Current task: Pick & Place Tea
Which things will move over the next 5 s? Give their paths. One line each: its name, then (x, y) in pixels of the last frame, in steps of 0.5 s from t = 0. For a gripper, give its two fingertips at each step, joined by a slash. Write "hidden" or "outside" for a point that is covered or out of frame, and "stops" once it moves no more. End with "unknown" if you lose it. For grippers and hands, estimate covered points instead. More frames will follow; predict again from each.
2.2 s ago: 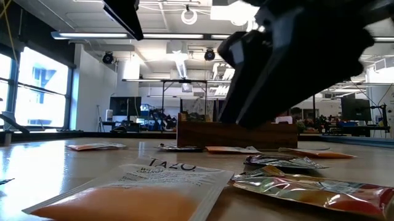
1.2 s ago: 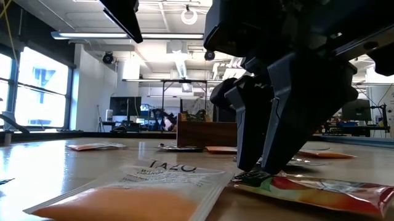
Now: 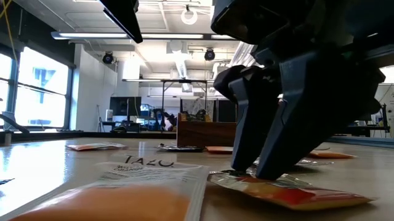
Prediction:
orange and white Tazo tea packet: (126, 192) (121, 192) (124, 189) (145, 183) (180, 160) (188, 171) stops
red and yellow foil tea packet: (285, 190) (273, 187) (275, 185) (282, 179) (247, 129) (209, 107) (199, 110) (196, 122) stops
robot's left gripper: (141, 41)/(139, 35) (141, 41)/(139, 35) (141, 41)/(139, 35) (141, 41)/(139, 35) (143, 41)/(142, 36) (138, 45)/(137, 42) (135, 47)/(134, 45) (133, 48)/(132, 46) (129, 49)/(128, 48) (116, 41)/(114, 38) (109, 49)/(106, 42)
robot's right gripper: (268, 193)/(246, 182) (260, 192)/(240, 179) (275, 199)/(250, 187) (260, 190)/(258, 189) (246, 111)/(246, 111) (213, 90)/(213, 90) (204, 101)/(204, 101) (200, 115)/(201, 112) (203, 95)/(204, 85) (225, 67)/(227, 62) (266, 81)/(266, 80)

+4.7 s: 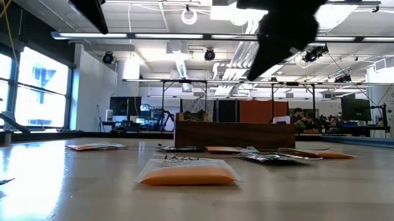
dark foil tea packet: (179, 148) (179, 148) (179, 148) (179, 148) (179, 148) (178, 148) (176, 147) (174, 146) (171, 147) (166, 148) (215, 79)
orange and white tea packet: (233, 150) (233, 150) (233, 150) (233, 150) (233, 150) (233, 150) (233, 150) (233, 150) (233, 150) (233, 150) (246, 149)
robot's left gripper: (108, 33)/(105, 28) (108, 68)/(103, 62) (133, 112)/(132, 109) (143, 124)/(143, 122) (141, 107)/(142, 101) (141, 138)/(148, 128) (157, 148)/(166, 140) (155, 150)/(164, 142) (158, 148)/(166, 141) (164, 143)/(165, 142) (213, 74)/(213, 74)
robot's right gripper: (250, 79)/(251, 75) (260, 72)/(260, 74) (241, 90)/(243, 90) (226, 116)/(227, 113) (201, 132)/(204, 129) (201, 146)/(203, 144) (200, 146)/(203, 143) (202, 159)/(205, 155) (185, 157)/(187, 155) (201, 155)/(201, 154) (282, 91)/(282, 91)

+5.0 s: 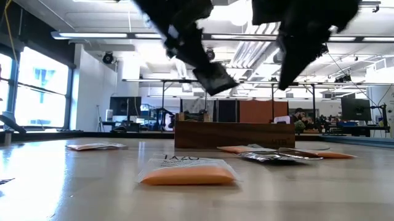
dark foil tea packet: (215, 79) (218, 89) (220, 100) (223, 110) (226, 118) hidden hidden hidden hidden hidden hidden
robot's left gripper: (213, 74)/(213, 74) (218, 101)/(219, 101) (227, 102)/(227, 102) (220, 105)/(221, 107) (222, 99)/(227, 103) (248, 90)/(251, 85) (255, 135)/(251, 137) (256, 137)/(255, 143) (251, 139)/(249, 145) (247, 149)/(246, 155) (243, 154)/(242, 159)
robot's right gripper: (282, 91)/(282, 91) (359, 109)/(359, 109) (358, 106)/(358, 106) (338, 87)/(338, 87) (332, 82)/(332, 82) (327, 78)/(327, 78) (320, 74)/(320, 74) (305, 66)/(305, 66) (288, 143)/(288, 143) (297, 162)/(296, 162) (312, 160)/(312, 160)

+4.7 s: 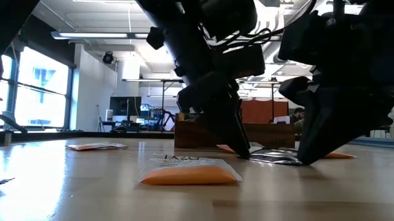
dark foil tea packet: (276, 157) (281, 157) (286, 157) (288, 157) (288, 157) (284, 157) (278, 156) (277, 156) (276, 156) (274, 155) (272, 153)
orange and white tea packet: (241, 148) (239, 149) (238, 151) (237, 152) (237, 152) (232, 151) (223, 151) (223, 151) (223, 150) (222, 149) (217, 150)
robot's left gripper: (246, 151)/(245, 156) (242, 156)/(241, 161) (249, 134)/(250, 138) (268, 119)/(272, 121) (273, 125)/(278, 126) (273, 126)/(277, 127) (260, 134)/(262, 136) (260, 134)/(263, 135) (266, 145)/(270, 146) (266, 153)/(270, 154) (262, 156)/(262, 156)
robot's right gripper: (304, 166)/(304, 165) (311, 145)/(310, 145) (311, 128)/(311, 128) (335, 132)/(335, 132) (333, 148)/(333, 148) (305, 154)/(305, 153) (298, 148)/(298, 148) (312, 139)/(312, 139) (312, 138)/(311, 138) (318, 164)/(318, 164) (319, 166)/(319, 166)

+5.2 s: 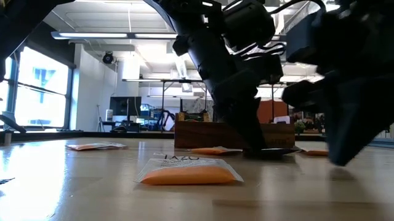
dark foil tea packet: (272, 152) (249, 111) (242, 114) (235, 117) (228, 120) stops
orange and white tea packet: (214, 150) (201, 150) stops
robot's left gripper: (261, 154)/(261, 154) (243, 101)/(243, 101) (228, 94)/(228, 94) (224, 98)/(225, 99) (223, 95)/(227, 102) (205, 88)/(208, 90) (171, 56)/(172, 57) (140, 68)/(138, 66) (155, 59)/(151, 52) (154, 60)/(152, 52) (155, 61)/(154, 53)
robot's right gripper: (338, 162)/(337, 162) (367, 107)/(367, 107) (372, 102)/(372, 102) (371, 102)/(371, 102) (371, 101)/(371, 101) (358, 94)/(357, 94) (318, 53)/(312, 55) (273, 44)/(269, 43) (329, 36)/(312, 49) outside outside

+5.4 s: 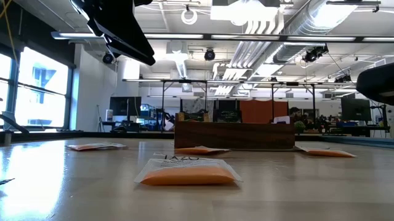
red and yellow foil tea packet: (194, 123) (194, 123) (194, 123) (194, 123) (185, 123) stops
dark foil tea packet: (228, 121) (228, 121) (228, 121) (225, 122) (217, 123) stops
dark foil tea packet: (228, 122) (228, 122) (228, 122) (225, 123) (217, 123) stops
dark foil tea packet: hidden hidden (230, 104) (225, 120) (217, 123) stops
wooden tea box: (235, 134) (235, 134) (235, 134) (235, 134) (227, 134) stops
robot's left gripper: (155, 61)/(154, 53) (155, 61)/(154, 54) (157, 60)/(155, 55) (151, 66)/(149, 61) stops
robot's right gripper: outside (294, 116)/(294, 116) (229, 90)/(229, 90) (222, 110)/(221, 109) (219, 117)/(218, 110) (225, 83)/(225, 75) outside outside outside outside outside

